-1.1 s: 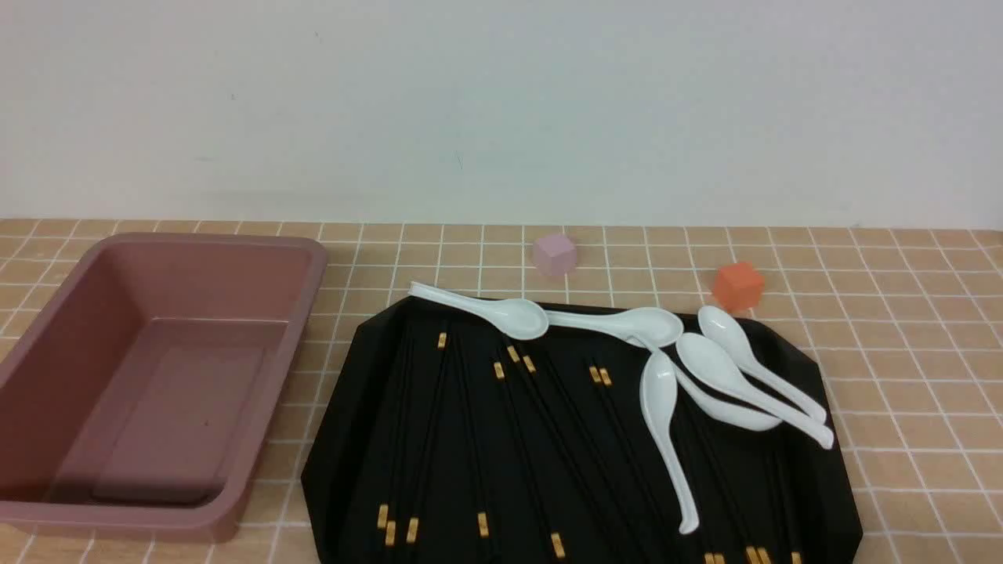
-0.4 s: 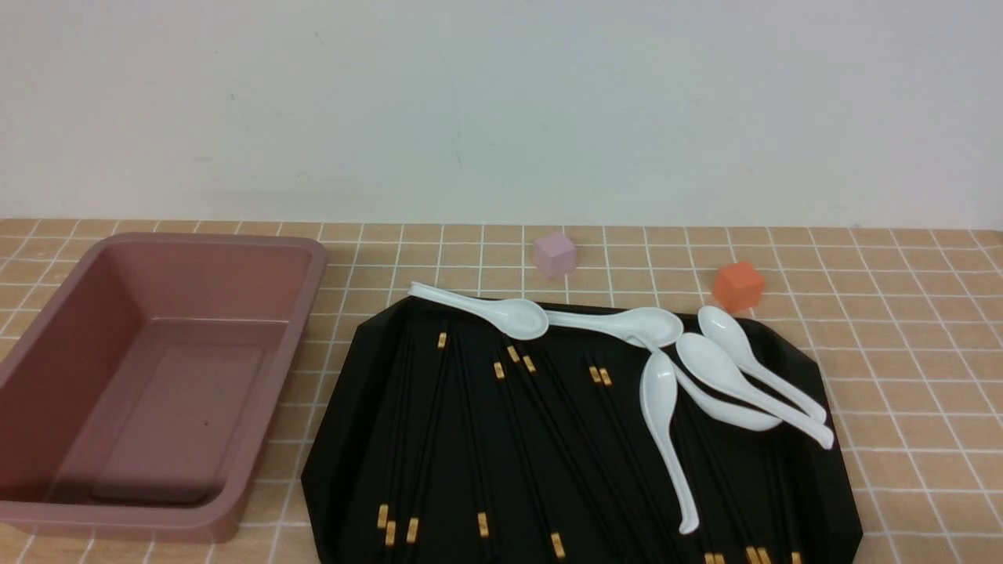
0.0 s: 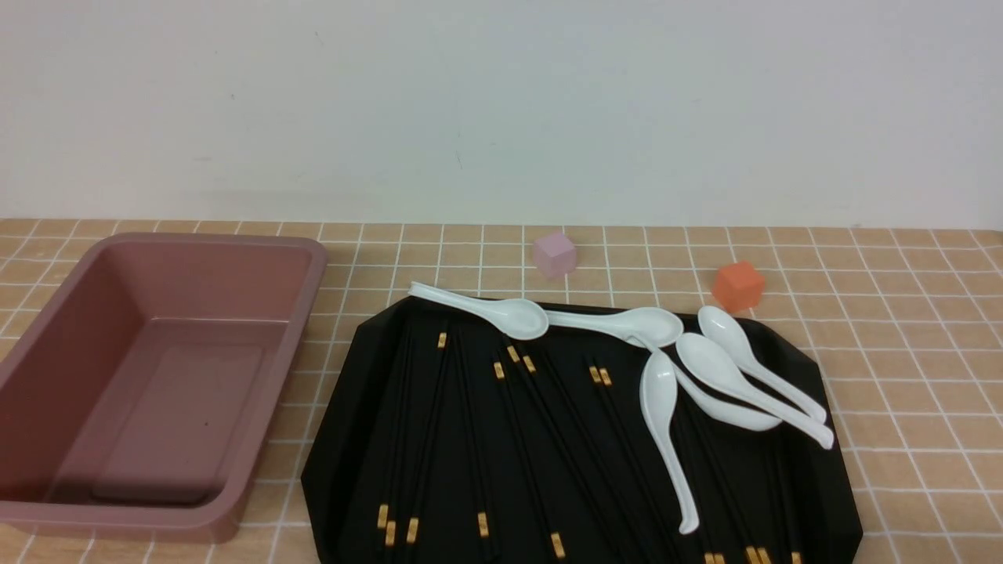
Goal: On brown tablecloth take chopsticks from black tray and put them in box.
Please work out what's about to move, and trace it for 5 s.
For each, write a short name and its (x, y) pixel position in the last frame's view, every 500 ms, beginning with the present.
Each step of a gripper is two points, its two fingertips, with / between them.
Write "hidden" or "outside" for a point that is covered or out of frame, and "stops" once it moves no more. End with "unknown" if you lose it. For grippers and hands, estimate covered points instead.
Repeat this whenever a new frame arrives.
robot's left gripper: outside outside outside (41, 541)/(27, 517) (122, 476)/(122, 476) (321, 470)/(321, 470) (381, 413)/(415, 404) (386, 435)/(415, 429) (387, 433)/(415, 428) (380, 432)/(408, 429) (391, 438)/(408, 435)

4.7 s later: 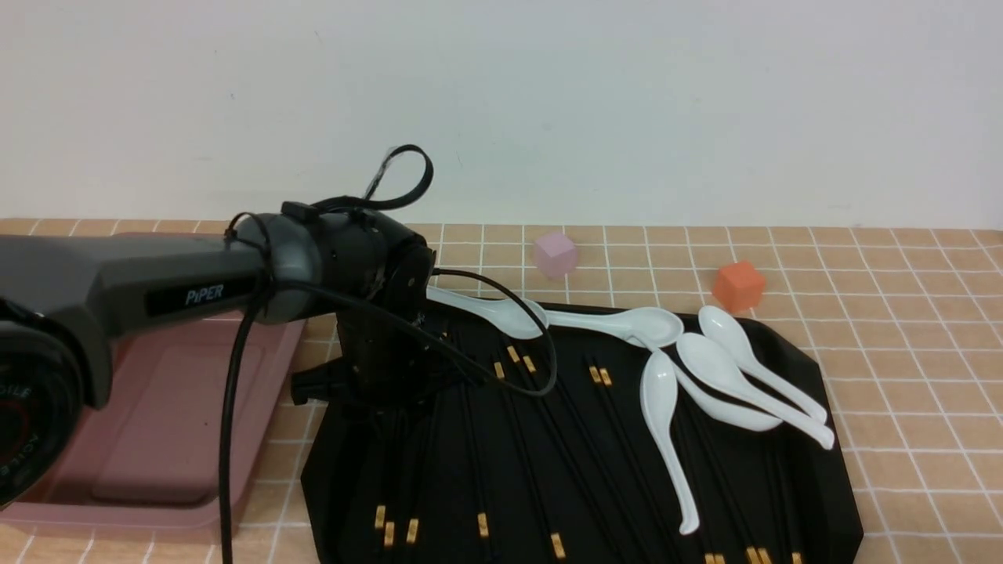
black chopstick with gold band: (392, 432) (400, 435) (320, 315) (105, 311) (110, 347) (177, 384) (208, 401) stops
black chopstick with gold band: (400, 447) (407, 449) (321, 331) (108, 327) (106, 360) (164, 393) (191, 409) stops
robot's left gripper: (380, 434)/(408, 431) (399, 437)/(411, 436) (359, 294)/(373, 291) (39, 272)/(57, 270) (115, 362)/(131, 362) (87, 383)/(129, 381) (44, 373)/(44, 373) (49, 440)/(49, 440) outside outside outside

